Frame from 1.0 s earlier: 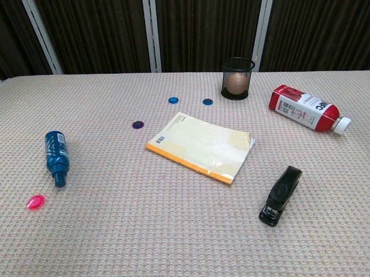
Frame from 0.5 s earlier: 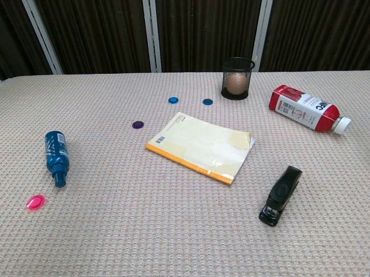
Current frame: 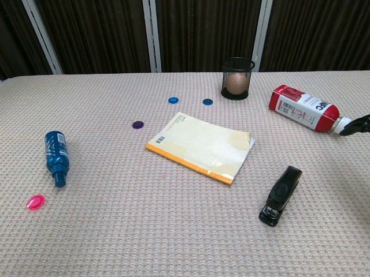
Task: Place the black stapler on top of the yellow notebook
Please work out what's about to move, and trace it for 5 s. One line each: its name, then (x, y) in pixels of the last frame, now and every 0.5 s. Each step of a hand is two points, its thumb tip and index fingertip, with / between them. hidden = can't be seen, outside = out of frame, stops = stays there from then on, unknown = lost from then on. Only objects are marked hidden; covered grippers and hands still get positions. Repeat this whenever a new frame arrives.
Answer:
black stapler: (281, 195) (281, 195) (281, 195) (285, 197) (288, 188) (275, 172) (240, 159) (214, 148) (203, 144) (205, 140) (212, 141)
five-fingered robot hand: (369, 190)/(341, 134) (336, 205)/(303, 156) (309, 206)/(282, 169) (298, 204)/(285, 181) (297, 193)/(292, 175) (281, 176)/(279, 160) (245, 163)/(246, 147) (219, 152)/(221, 136) (208, 148)/(209, 132) (211, 144)/(211, 128) (217, 144)/(214, 129)

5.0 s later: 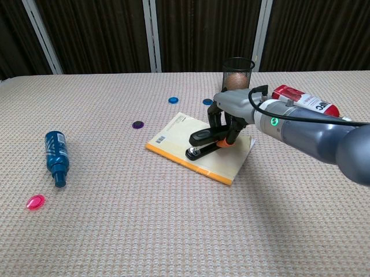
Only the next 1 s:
five-fingered robot hand: (217, 144)/(214, 129) (224, 144)/(203, 102) (304, 130)/(275, 73)

